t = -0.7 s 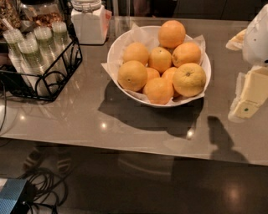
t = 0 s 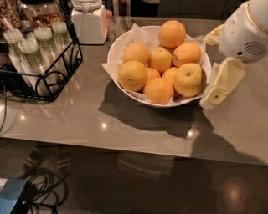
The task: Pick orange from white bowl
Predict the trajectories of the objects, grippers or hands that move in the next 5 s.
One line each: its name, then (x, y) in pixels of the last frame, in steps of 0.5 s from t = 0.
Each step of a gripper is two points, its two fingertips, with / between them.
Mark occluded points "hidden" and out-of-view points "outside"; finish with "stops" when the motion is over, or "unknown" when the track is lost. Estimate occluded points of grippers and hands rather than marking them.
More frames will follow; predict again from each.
robot gripper: (205, 105)/(205, 40) (198, 105)/(198, 42) (179, 99)/(182, 44) (178, 96)/(182, 42) (176, 94)/(181, 45) (174, 88)/(177, 54) (173, 84)/(174, 61) (176, 88)/(176, 57) (177, 90)/(178, 54) (178, 88)/(178, 54) (183, 87)/(184, 52)

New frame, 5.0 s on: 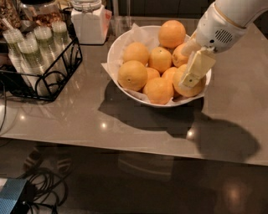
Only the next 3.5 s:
yellowish orange: (189, 80) (189, 80) (189, 80) (189, 80) (188, 80) (188, 73) (188, 65) (188, 60)
robot gripper: (183, 87)/(184, 52) (185, 91)/(187, 58) (187, 94)/(189, 64) (185, 98)/(189, 69) (183, 98)/(188, 71) (184, 91)/(188, 63) (184, 84)/(188, 55) (185, 79)/(188, 50)

